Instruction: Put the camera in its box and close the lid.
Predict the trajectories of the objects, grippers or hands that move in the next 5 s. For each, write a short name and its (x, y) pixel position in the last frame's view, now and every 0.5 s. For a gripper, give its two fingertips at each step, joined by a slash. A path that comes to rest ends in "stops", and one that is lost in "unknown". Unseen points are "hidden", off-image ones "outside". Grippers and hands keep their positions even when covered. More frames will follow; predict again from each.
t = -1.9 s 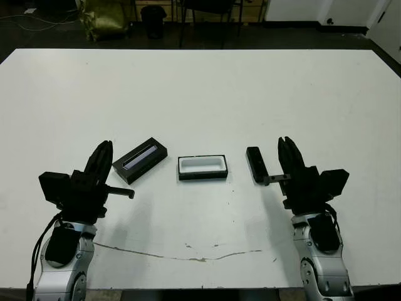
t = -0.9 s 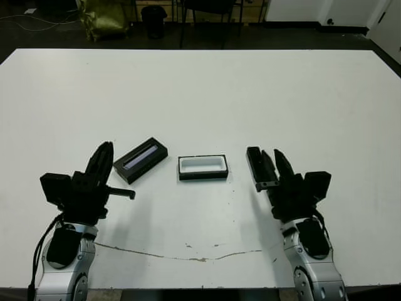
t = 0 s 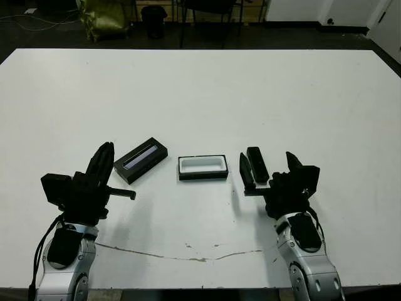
small black camera: (258, 164) (258, 164) (258, 164) (258, 164) (258, 164) (258, 165) (257, 165) (261, 152) (269, 126) (253, 117) (232, 130)
right gripper: (241, 152)/(287, 152) (239, 150)/(284, 151) (237, 156)/(277, 157) (237, 162)/(268, 162) (242, 163)/(273, 163) (245, 161)/(272, 160) (249, 158)/(267, 157) (253, 148)/(270, 145) (262, 127)/(276, 116) (249, 123)/(254, 106) (227, 136)/(230, 120)

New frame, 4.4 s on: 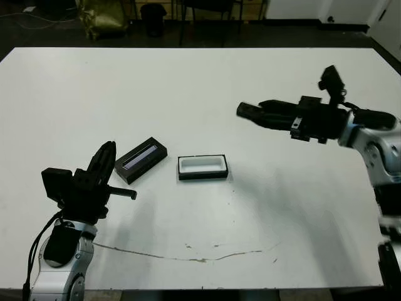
small black camera: (258, 115) (236, 128) (215, 141) (212, 151) (212, 158) (209, 161) (206, 163) (204, 163) stops
right gripper: (253, 120)/(259, 103) (231, 134)/(235, 117) (210, 147)/(210, 130) (207, 156)/(206, 140) (206, 163)/(205, 148) (204, 166)/(202, 151) (201, 168)/(199, 153) (198, 169)/(196, 153) (195, 170)/(194, 154) (191, 174)/(191, 150) (194, 168)/(194, 131)

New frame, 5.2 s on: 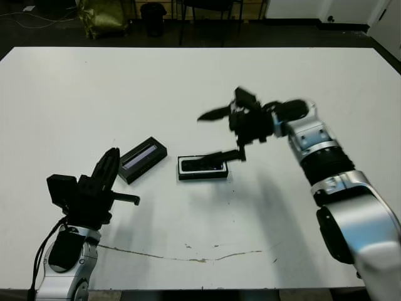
left gripper: (113, 148)/(118, 149) (112, 148)/(117, 148) (103, 143)/(108, 143) (96, 132)/(110, 145) (100, 132)/(120, 154) (113, 149)/(133, 172) (107, 148)/(133, 174) (109, 149)/(135, 175) (113, 152)/(138, 177) (115, 155)/(140, 180) (117, 156)/(143, 183)
right gripper: (197, 162)/(197, 120) (228, 125)/(233, 104) (259, 112)/(265, 107) (275, 119)/(279, 116) (282, 121)/(286, 118) (282, 122)/(287, 119) (281, 122)/(286, 119) (281, 122)/(286, 120) stops

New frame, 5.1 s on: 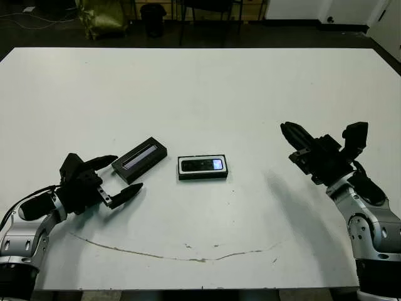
black box lid: (140, 161) (140, 161) (140, 161) (143, 163) (143, 142) (167, 115) (190, 124) (197, 148) (197, 160) (206, 161) (203, 158)
left gripper: (118, 157)/(143, 184) (120, 157)/(145, 184) (120, 157)/(147, 182) (123, 161)/(142, 181) (121, 141)/(140, 160) (142, 110)/(158, 135) (167, 113)/(176, 140) (177, 135)/(182, 159) (179, 147)/(184, 169) (186, 149)/(191, 171) (184, 147)/(189, 169)

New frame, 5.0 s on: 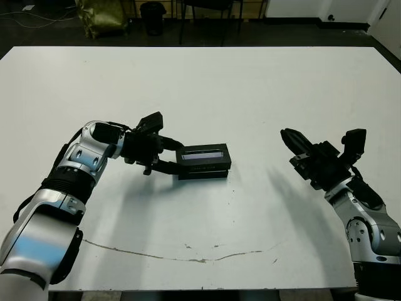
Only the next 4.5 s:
left gripper: (184, 147)/(189, 169) (180, 145)/(184, 168) (177, 145)/(181, 168) (181, 148)/(185, 170) (184, 150)/(188, 172) (186, 151)/(189, 174) (187, 152)/(190, 176) (195, 149)/(197, 180) (193, 139)/(194, 179) (128, 116)/(149, 138)

